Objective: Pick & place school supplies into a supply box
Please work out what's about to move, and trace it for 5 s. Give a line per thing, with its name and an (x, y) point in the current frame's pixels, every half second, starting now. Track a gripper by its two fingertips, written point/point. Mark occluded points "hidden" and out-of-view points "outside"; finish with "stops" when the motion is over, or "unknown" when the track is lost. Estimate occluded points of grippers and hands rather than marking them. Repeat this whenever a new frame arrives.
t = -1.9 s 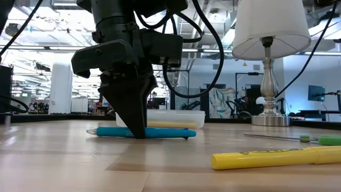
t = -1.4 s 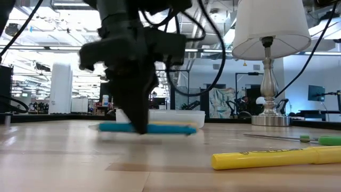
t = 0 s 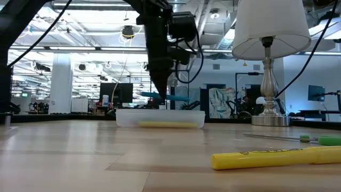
robot's left gripper: (163, 98)/(163, 98) (161, 98)/(161, 99) (164, 61)/(163, 58) outside outside outside stops

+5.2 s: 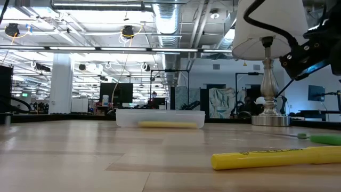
green-handled scissors: (317, 138) (317, 138) (315, 138) (313, 138) (311, 139) (310, 139) (309, 139) (309, 139) (307, 139) (307, 139) (303, 128)

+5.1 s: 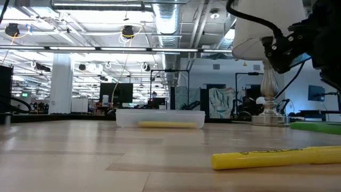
green-handled scissors: (303, 126) (286, 107) (248, 85) (201, 82) (185, 83) (183, 90) (180, 97) (178, 102) hidden hidden hidden
robot's right gripper: outside outside (279, 91)/(277, 92) (224, 86)/(224, 87) (198, 89)/(199, 89) (188, 99)/(188, 99) (184, 102)/(184, 102) (183, 103)/(183, 102) (179, 85)/(180, 86) (194, 38)/(193, 45) (227, 17)/(220, 31)

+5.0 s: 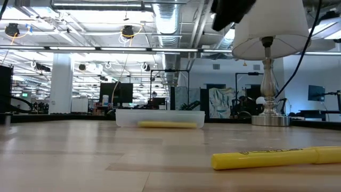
yellow marker with black print: (286, 157) (286, 157) (286, 157) (283, 157) (278, 155) (277, 153) (274, 150) (273, 148) (275, 148) (277, 147) (278, 147)
robot's right gripper: (227, 17)/(220, 31) (278, 92)/(258, 98) (302, 115)/(275, 118) (328, 146)/(296, 143) (292, 143)/(269, 140) (313, 162)/(290, 155) (306, 159)/(299, 157) (313, 162)/(303, 159) (320, 163)/(311, 161) stops

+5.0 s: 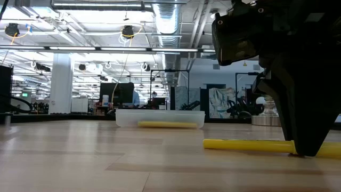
yellow marker with black print: (278, 147) (278, 147) (278, 146) (279, 146) (277, 134) (254, 98) (211, 66) (188, 69) (173, 76) (169, 87) (164, 103)
robot's right gripper: (319, 164)/(312, 162) (316, 163)/(310, 162) (304, 154)/(299, 153) (302, 151)/(299, 151) (304, 150)/(301, 150) (262, 94)/(262, 95) (212, 68)/(213, 69) (179, 72)/(180, 73) (175, 73)/(176, 74) (168, 88)/(169, 88) (167, 96)/(169, 96)

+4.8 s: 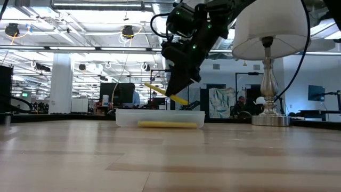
yellow marker with black print: (167, 94) (160, 118) (159, 119) (159, 119) (159, 119) (159, 119) (167, 121) (188, 126) (209, 131) (224, 133) (224, 133)
translucent plastic supply box: (160, 118) (160, 118) (160, 118) (160, 118) (160, 118) (160, 118) (166, 119) (180, 121) (193, 123) (202, 124) (202, 124)
yellow marker: (168, 124) (168, 124) (168, 124) (168, 124) (168, 124) (168, 124) (174, 126) (190, 131) (205, 135) (215, 137) (215, 137)
robot's left gripper: outside outside outside outside (101, 13)/(105, 12) (96, 18)/(101, 18) (96, 19)/(100, 18) (96, 19)/(100, 18) (97, 17)/(102, 17) (101, 14)/(105, 15) (105, 20)/(107, 24)
robot's right gripper: (167, 96)/(168, 96) (166, 95)/(169, 96) (156, 51)/(160, 57) outside/(176, 2) (152, 70)/(161, 76) (156, 95)/(164, 99) (157, 113)/(164, 115) (159, 116)/(166, 119) (191, 127)/(196, 128) (200, 89)/(204, 91) (211, 50)/(218, 58)

